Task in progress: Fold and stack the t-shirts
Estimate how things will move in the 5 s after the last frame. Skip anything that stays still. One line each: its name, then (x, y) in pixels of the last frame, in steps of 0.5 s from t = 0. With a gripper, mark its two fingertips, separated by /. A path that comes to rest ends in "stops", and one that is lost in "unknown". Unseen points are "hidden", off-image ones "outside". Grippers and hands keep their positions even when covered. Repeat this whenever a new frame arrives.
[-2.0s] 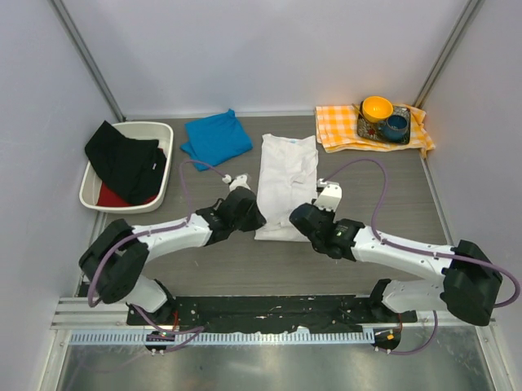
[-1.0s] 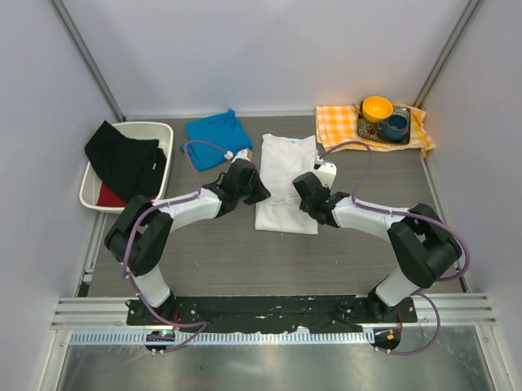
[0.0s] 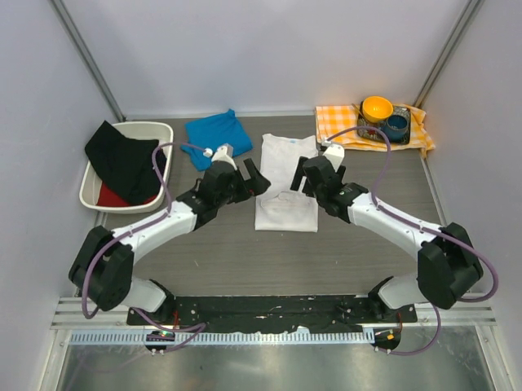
white t-shirt: (288, 183) (288, 183) (288, 183) (288, 183) (286, 179) (283, 168) (285, 168) (288, 176) (290, 183) stops
robot's left gripper: (248, 190)/(269, 182) (267, 216)/(278, 208) (271, 222)/(279, 214) (273, 222)/(279, 215) (273, 222)/(279, 215) (273, 223)/(279, 216) (271, 225)/(277, 219) (269, 211)/(279, 207) (271, 224)/(283, 218) (273, 228)/(286, 223) (272, 228)/(285, 224)
robot's right gripper: (297, 180)/(321, 186) (294, 197)/(318, 199) (284, 205)/(307, 207) (271, 204)/(291, 209) (270, 204)/(290, 210) (265, 187)/(286, 192) (270, 190)/(291, 195) (274, 198)/(295, 203) (273, 208)/(294, 212) stops

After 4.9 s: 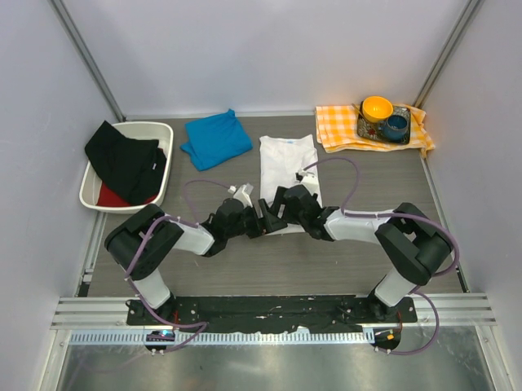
white t-shirt: (290, 185) (281, 182) (281, 181) (281, 180) (282, 181) (282, 191) stops
robot's left gripper: (273, 228)/(286, 224) (271, 228)/(284, 224) (270, 229)/(283, 224) (269, 229)/(282, 224) (270, 229)/(282, 225) (262, 231)/(280, 227) (243, 250)/(262, 244) (256, 245)/(270, 238) (263, 243)/(272, 238) (263, 243)/(270, 239) (253, 245)/(269, 236)
robot's right gripper: (271, 210)/(293, 213) (267, 204)/(290, 207) (266, 201)/(289, 203) (264, 192)/(287, 193) (258, 161)/(281, 163) (303, 165)/(330, 169) (314, 223)/(339, 226) (306, 232)/(327, 237) (309, 230)/(328, 235) (306, 221)/(323, 227) (308, 223)/(313, 225)

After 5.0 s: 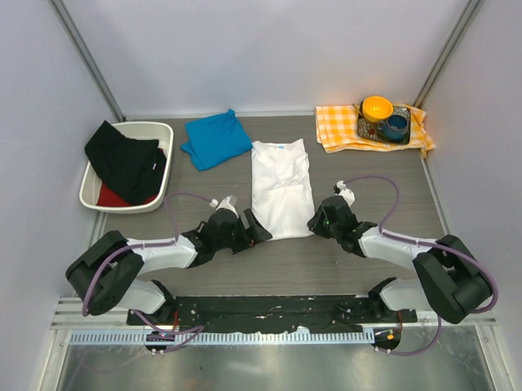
white t-shirt: (282, 191) (283, 191) (287, 191) (281, 210) (279, 194) (279, 187) (281, 173) stops
robot's left gripper: (253, 244)/(270, 236) (264, 237)/(278, 229) (268, 235)/(268, 235) (261, 259)/(261, 259) (258, 223)/(258, 223) (251, 200)/(251, 200) (260, 173)/(260, 173) (258, 163)/(258, 163) (242, 153)/(259, 140) (272, 171)/(287, 161) (282, 182)/(295, 174)
robot's right gripper: (309, 224)/(312, 225) (313, 223)/(313, 223) (315, 225)/(315, 225) (317, 236)/(317, 236) (311, 201)/(311, 201) (300, 178)/(300, 178) (306, 168)/(306, 168) (303, 155)/(303, 155) (289, 141)/(310, 149) (293, 130)/(317, 138) (287, 145)/(311, 151)

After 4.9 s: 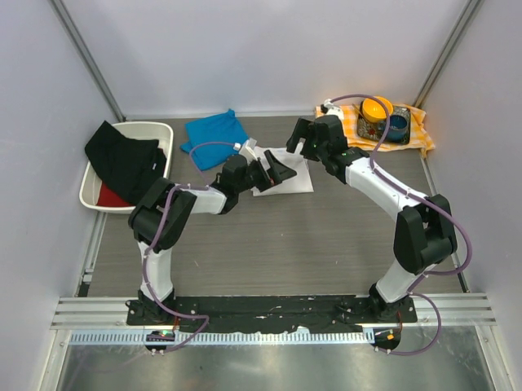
white t-shirt: (281, 172) (281, 171) (280, 172) (278, 175) (278, 175) (278, 175) (277, 174) (279, 175) (287, 182) (291, 188) (292, 188)
robot's left gripper: (282, 180)/(295, 172) (280, 184)/(292, 178) (278, 189)/(289, 184) (276, 186)/(288, 180) (230, 185)/(250, 175) (219, 217)/(240, 205) (221, 213)/(240, 201) (230, 202)/(248, 189) (252, 191)/(268, 180) (264, 193)/(278, 183) (268, 201)/(280, 190)
robot's right gripper: (288, 144)/(312, 150) (269, 155)/(290, 163) (266, 141)/(285, 151) (270, 133)/(292, 138) (272, 166)/(297, 161) (264, 193)/(286, 183) (261, 194)/(283, 184) (269, 194)/(280, 190) (284, 201)/(285, 201) (288, 202)/(289, 202) (289, 198)/(291, 197)

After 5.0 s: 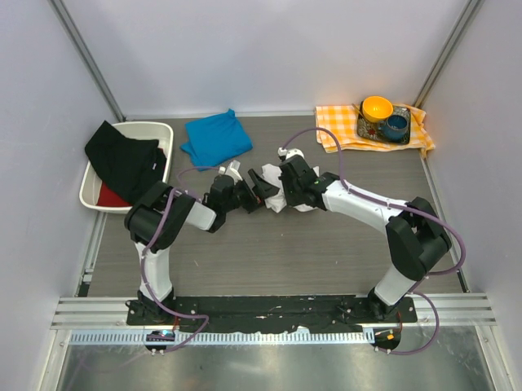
white t-shirt: (292, 188) (294, 191) (297, 200) (297, 200) (297, 202) (291, 189) (282, 151) (268, 146) (255, 137) (231, 128) (211, 121)
folded blue t-shirt: (216, 139) (216, 139) (216, 139) (216, 139) (216, 139) (216, 139) (216, 139) (216, 140) (213, 141) (205, 142) (204, 142)
robot's left gripper: (269, 202)/(281, 191) (278, 204)/(287, 191) (277, 203)/(286, 190) (280, 205)/(289, 192) (285, 204)/(285, 204) (282, 185)/(282, 185) (280, 140)/(281, 140) (261, 134)/(262, 134) (247, 124)/(247, 124) (221, 119)/(221, 119) (199, 111)/(200, 111)
robot's right gripper: (289, 199)/(291, 198) (292, 202)/(295, 201) (293, 216)/(295, 215) (292, 215)/(294, 214) (282, 218)/(306, 210) (289, 211)/(317, 206) (290, 217)/(317, 213) (292, 223)/(319, 219) (291, 225)/(318, 221) (289, 226)/(315, 222) (287, 228)/(313, 223)

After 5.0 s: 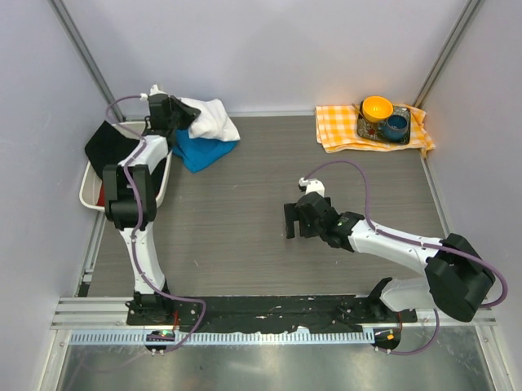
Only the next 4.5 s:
white t-shirt: (210, 121) (210, 133) (210, 136) (210, 136) (211, 137) (218, 135) (228, 136) (228, 141) stops
folded blue t-shirt: (204, 142) (206, 142) (206, 142) (206, 142) (208, 142) (214, 140) (222, 141) stops
robot's left gripper: (198, 111)/(199, 111) (193, 144)/(197, 139) (176, 145)/(189, 125) (195, 113)/(208, 94) (209, 129)/(222, 112) (220, 129)/(234, 115) (237, 136)/(252, 128) (233, 131)/(247, 121) (216, 132)/(229, 119) (214, 132)/(226, 119)
robot's right gripper: (287, 228)/(313, 223) (286, 229)/(311, 224) (283, 229)/(308, 223) (282, 230)/(307, 223) (282, 231)/(307, 224) (282, 229)/(307, 223) (280, 228)/(306, 222) (277, 225)/(302, 219) stops

